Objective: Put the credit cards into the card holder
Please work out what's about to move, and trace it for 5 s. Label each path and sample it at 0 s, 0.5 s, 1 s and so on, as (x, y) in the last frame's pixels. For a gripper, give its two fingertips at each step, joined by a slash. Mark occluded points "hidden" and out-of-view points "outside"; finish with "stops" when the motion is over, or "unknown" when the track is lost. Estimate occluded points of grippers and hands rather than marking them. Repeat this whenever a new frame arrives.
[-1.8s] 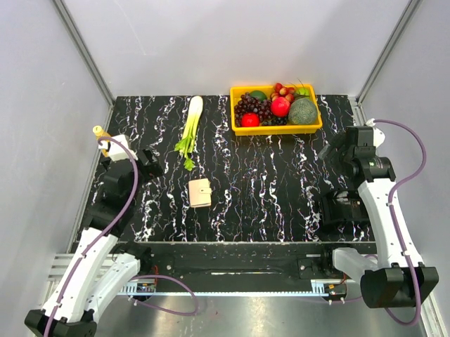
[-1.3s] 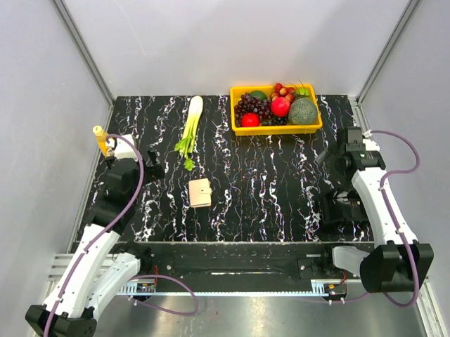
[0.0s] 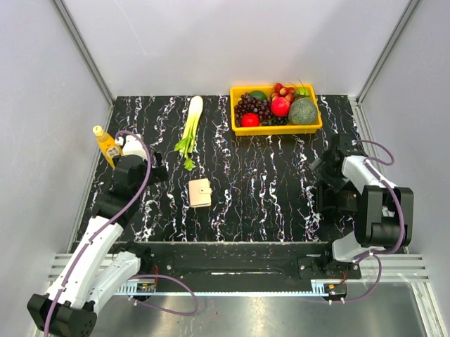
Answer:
beige card holder with snap: (200, 193) (200, 193) (200, 193) (202, 193) (206, 194) (213, 195) (216, 196) (214, 195) (214, 195) (212, 196) (209, 195)
black plastic card tray: (340, 198) (327, 190) (314, 183) (308, 180) stops
left gripper: (167, 179)/(159, 154) (176, 181)/(170, 161) (186, 183)/(182, 169) (194, 188)/(192, 179) (200, 193)/(199, 189) (204, 194)/(203, 191) (207, 193)/(205, 190) (205, 194)/(204, 191) (205, 194)/(204, 191) (203, 195)/(202, 192) (201, 194)/(200, 191)
right gripper: (310, 167)/(335, 190) (292, 164)/(313, 182) (276, 159)/(292, 171) (245, 169)/(255, 176) (213, 188)/(219, 189) (212, 194)/(221, 193) (209, 192)/(220, 193) (209, 194)/(220, 194) (205, 194)/(217, 193) (213, 192)/(221, 191) (217, 188)/(225, 193)

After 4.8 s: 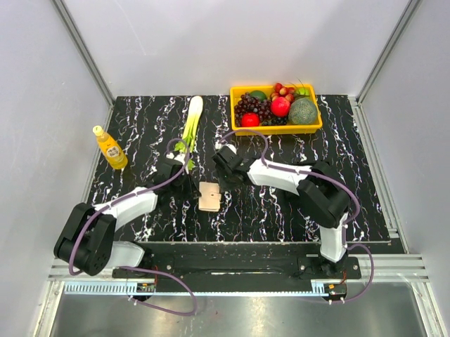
left gripper: (201, 196)/(200, 193) (202, 190)/(200, 187) (203, 190)/(202, 187) (203, 190)/(202, 187) (203, 190)/(202, 187) (205, 192)/(204, 189) (207, 194)/(206, 190) (202, 190)/(200, 187) (203, 188)/(202, 186) stops
right gripper: (221, 191)/(226, 190) (209, 181)/(224, 200) (212, 182)/(223, 191) (213, 184)/(224, 197) (214, 185)/(224, 197) (216, 192)/(222, 198) (219, 194)/(226, 199) (215, 193)/(226, 197) (218, 182)/(229, 183) (218, 192)/(229, 189) (218, 194)/(229, 191)

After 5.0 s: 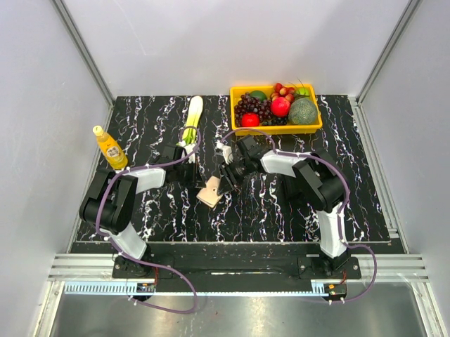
beige card holder with snap: (212, 192) (214, 192) (214, 192) (214, 194) (214, 197) (213, 201) (214, 207) (224, 206) (233, 205) stops
left gripper: (206, 187)/(205, 185) (207, 187)/(206, 185) (207, 187)/(206, 185) (208, 189)/(207, 186) (209, 190)/(207, 187) (209, 190)/(207, 187) (209, 188)/(207, 185) (210, 182)/(207, 174) (212, 175)/(205, 158) (210, 173)/(202, 153) (214, 177)/(205, 155)
right gripper: (218, 194)/(229, 191) (216, 184)/(227, 183) (214, 189)/(227, 187) (216, 192)/(229, 190) (217, 197)/(231, 194) (217, 202)/(232, 201) (218, 207)/(234, 210) (242, 192)/(253, 198) (273, 163)/(284, 170) (293, 164)/(306, 172) (293, 170)/(307, 176)

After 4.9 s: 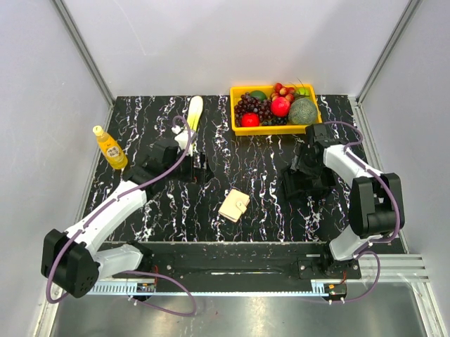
black plastic card tray: (308, 180) (308, 180) (308, 185) (309, 185) (306, 183) (304, 183) (304, 183) (303, 183) (302, 183) (302, 183) (299, 183)
right gripper: (293, 168)/(307, 176) (293, 177)/(304, 181) (299, 185)/(309, 189) (295, 165)/(309, 176) (290, 161)/(305, 174) (294, 159)/(307, 168) (295, 167)/(306, 171) (292, 177)/(303, 180) (292, 178)/(302, 181) (292, 177)/(302, 180) (288, 179)/(299, 180)

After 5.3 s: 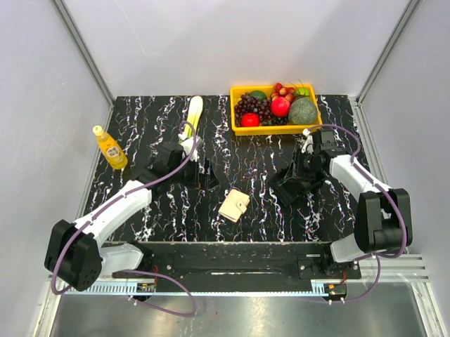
black plastic card tray: (297, 183) (296, 183) (296, 183) (296, 183) (295, 183) (294, 183) (293, 184) (289, 186) stops
left gripper: (219, 184)/(209, 161) (220, 184)/(209, 161) (221, 185)/(211, 161) (221, 185)/(211, 161) (221, 186)/(212, 162) (223, 186)/(214, 162) (244, 191)/(234, 166) (270, 194)/(258, 167) (274, 194)/(262, 166) stops
right gripper: (285, 180)/(297, 180) (287, 182)/(297, 183) (286, 183)/(296, 184) (286, 183)/(296, 184) (285, 183)/(296, 184) (283, 183)/(295, 183) (283, 183)/(295, 183) (280, 184)/(292, 184) (278, 185)/(291, 185) stops

